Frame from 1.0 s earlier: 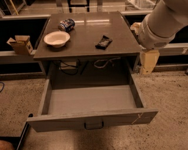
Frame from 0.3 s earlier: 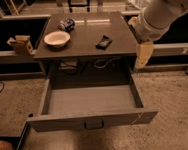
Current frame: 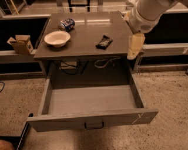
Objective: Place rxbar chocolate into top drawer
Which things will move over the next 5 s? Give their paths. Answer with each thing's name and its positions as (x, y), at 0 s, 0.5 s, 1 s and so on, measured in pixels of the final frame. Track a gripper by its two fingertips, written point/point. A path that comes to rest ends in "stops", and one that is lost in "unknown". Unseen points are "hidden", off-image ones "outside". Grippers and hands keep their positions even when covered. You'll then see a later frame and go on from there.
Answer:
black rxbar chocolate bar: (104, 42) (104, 42) (104, 42) (104, 42) (104, 42) (103, 43) (101, 44) (103, 42) (109, 42) (103, 55) (96, 69)
robot gripper: (131, 59)/(130, 31) (120, 54)/(122, 33) (112, 51)/(116, 35) (106, 50)/(111, 35) (102, 50)/(106, 37) (100, 51)/(103, 39) (99, 49)/(100, 41) (102, 47)/(103, 38) (108, 49)/(109, 36) (103, 62)/(102, 47) (96, 76)/(94, 62)

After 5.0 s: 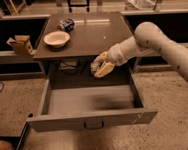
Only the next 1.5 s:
black rxbar chocolate bar: (96, 69) (94, 79) (94, 85) (94, 89)
robot gripper: (96, 76)/(94, 62) (95, 85)/(92, 72) (94, 91)/(92, 78) (95, 95)/(93, 82)

